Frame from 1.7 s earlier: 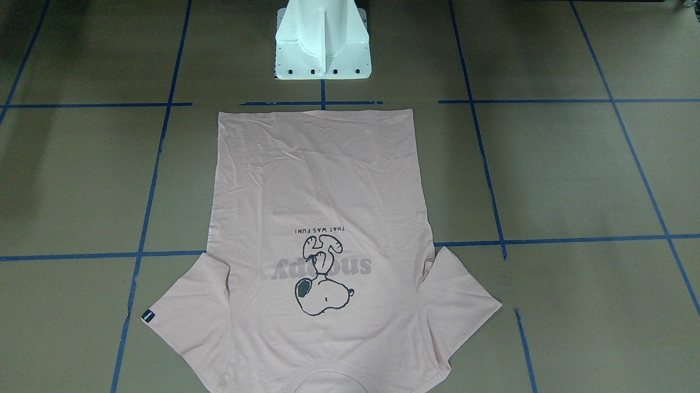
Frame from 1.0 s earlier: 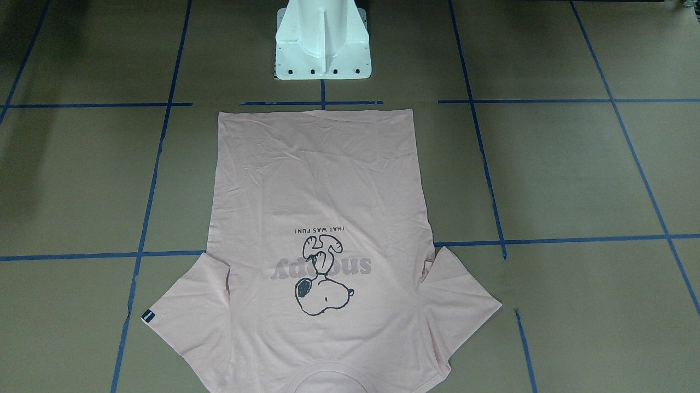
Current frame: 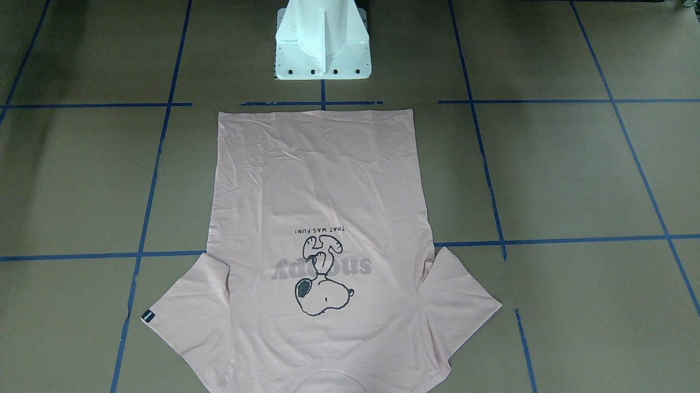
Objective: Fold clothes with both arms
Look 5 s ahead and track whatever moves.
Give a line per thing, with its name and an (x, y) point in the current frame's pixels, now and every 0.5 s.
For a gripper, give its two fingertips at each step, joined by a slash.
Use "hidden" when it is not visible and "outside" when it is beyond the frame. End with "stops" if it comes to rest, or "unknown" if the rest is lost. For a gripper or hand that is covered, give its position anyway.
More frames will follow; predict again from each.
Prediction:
robot's left gripper: outside outside outside/(674, 178) outside/(672, 175) stops
robot's right gripper: outside outside (40, 291)/outside (130, 304)/(97, 306) (157, 303)/(129, 305) (158, 310)/(134, 311) (160, 314)/(136, 315) (161, 318)/(139, 318) (155, 318)/(145, 318) (162, 317)/(160, 317) (221, 310)/(220, 309)

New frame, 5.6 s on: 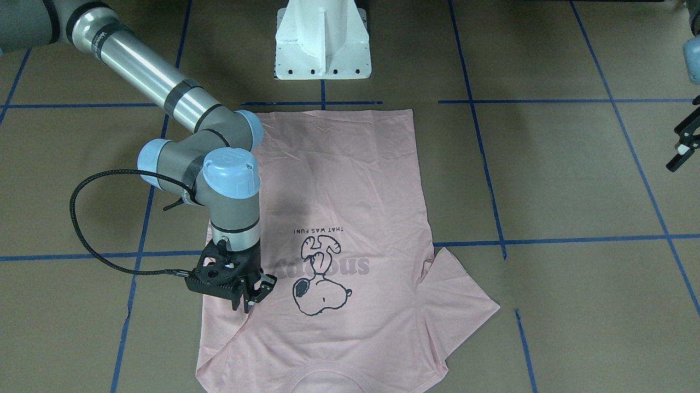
robot's left gripper: outside/(672, 172) (691, 213)/(637, 183) (567, 248)/(523, 223) (495, 283)/(466, 275) (507, 317)/(481, 313) (504, 322)/(479, 319) (501, 320)/(478, 317) (500, 316)/(478, 313) (498, 314)/(480, 312) (490, 311)/(483, 310) (474, 306)/(473, 306)
robot's right gripper: (246, 309)/(241, 307) (257, 317)/(215, 311) (164, 315)/(110, 317) (68, 272)/(11, 281) (55, 259)/outside (53, 256)/outside stops

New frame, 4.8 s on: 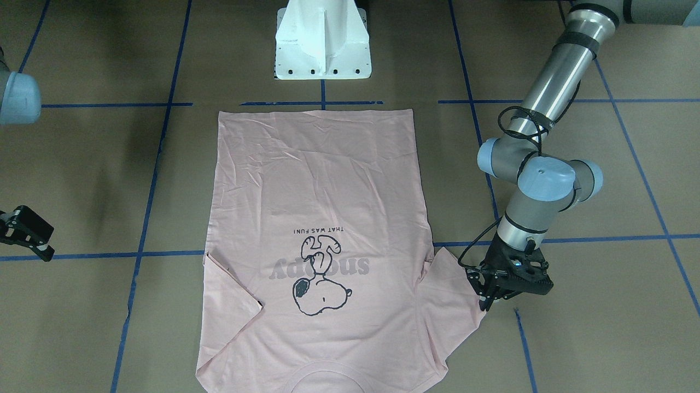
robot's left gripper: (482, 309)/(482, 308) (450, 297)/(449, 297) (398, 290)/(397, 290) (396, 290)/(382, 291) (415, 243)/(370, 237) (422, 171)/(380, 162) (402, 121)/(367, 116) (411, 112)/(387, 112) (416, 111)/(395, 112) stops
robot's right gripper: (50, 258)/outside (50, 258)/outside (51, 258)/outside (61, 255)/(6, 263) (137, 215)/(90, 221) (207, 144)/(168, 147) (239, 111)/(204, 113) stops

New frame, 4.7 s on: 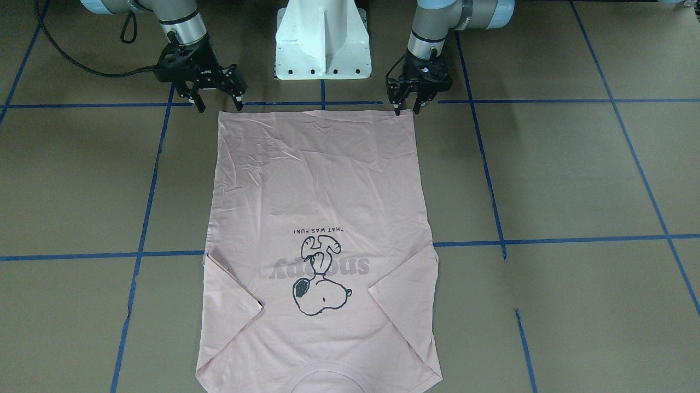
pink Snoopy T-shirt: (319, 263) (319, 263) (319, 263) (319, 263) (319, 263) (319, 262) (319, 262) (319, 262) (319, 251) (317, 214) (316, 177)
robot's left gripper: (415, 113)/(397, 115) (414, 114)/(399, 115) (411, 113)/(399, 114) (403, 111)/(403, 111) (400, 108)/(399, 108) (392, 105)/(392, 105) (390, 104)/(390, 104) (390, 104)/(389, 104) (389, 103)/(389, 103) (387, 91)/(386, 90) (398, 17)/(397, 17)
robot's right gripper: (240, 110)/(205, 111) (238, 110)/(203, 112) (237, 111)/(203, 112) (237, 111)/(203, 112) (235, 113)/(205, 111) (230, 119)/(208, 116) (231, 117)/(210, 114) (232, 116)/(214, 114) (225, 116)/(224, 116) (223, 108)/(222, 108) (201, 35)/(200, 35)

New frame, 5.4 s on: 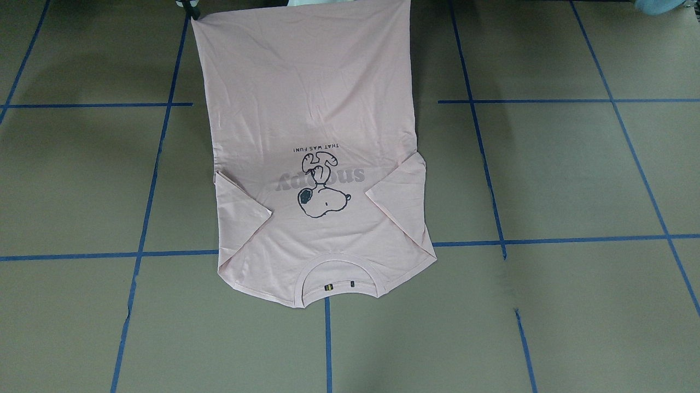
pink Snoopy T-shirt: (315, 150) (317, 183) (320, 214) (325, 218) stops
robot's left gripper: outside (412, 55)/(411, 55) (425, 117)/(425, 117) (431, 176)/(430, 176) (438, 220)/(437, 220) (441, 236)/(441, 236) (441, 244)/(440, 244) (454, 242)/(441, 241) (474, 208)/(434, 203) (437, 163)/(412, 162) (418, 150)/(403, 150)
robot's right gripper: (197, 20)/(197, 20) (214, 84)/(213, 84) (206, 153)/(205, 153) (215, 205)/(215, 205) (221, 243)/(220, 243) (212, 263)/(211, 263) (212, 273)/(211, 273) (223, 280)/(201, 278) (207, 250)/(161, 254) (195, 229)/(149, 235) (194, 229)/(147, 235)

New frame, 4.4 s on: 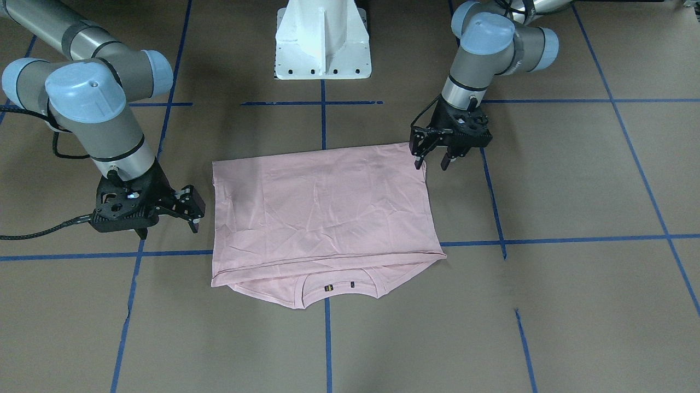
pink Snoopy T-shirt: (325, 222) (325, 222) (325, 222) (326, 222) (348, 231) (370, 242) (390, 257) (410, 272) (419, 278) stops
robot's left gripper: (446, 168)/(414, 167) (419, 151)/(404, 151) (417, 148)/(405, 148) (417, 149)/(417, 149) (450, 172)/(450, 172) (502, 265)/(502, 265) (552, 327)/(549, 326) (567, 303)/(523, 292) (569, 296)/(521, 283) stops
robot's right gripper: (196, 230)/(149, 236) (194, 229)/(148, 235) (194, 229)/(147, 235) (193, 229)/(146, 235) (192, 230)/(145, 235) (189, 232)/(142, 236) (200, 231)/(154, 233) (284, 238)/(249, 234) (322, 246)/(298, 241) (327, 247)/(307, 243) (324, 246)/(307, 244)

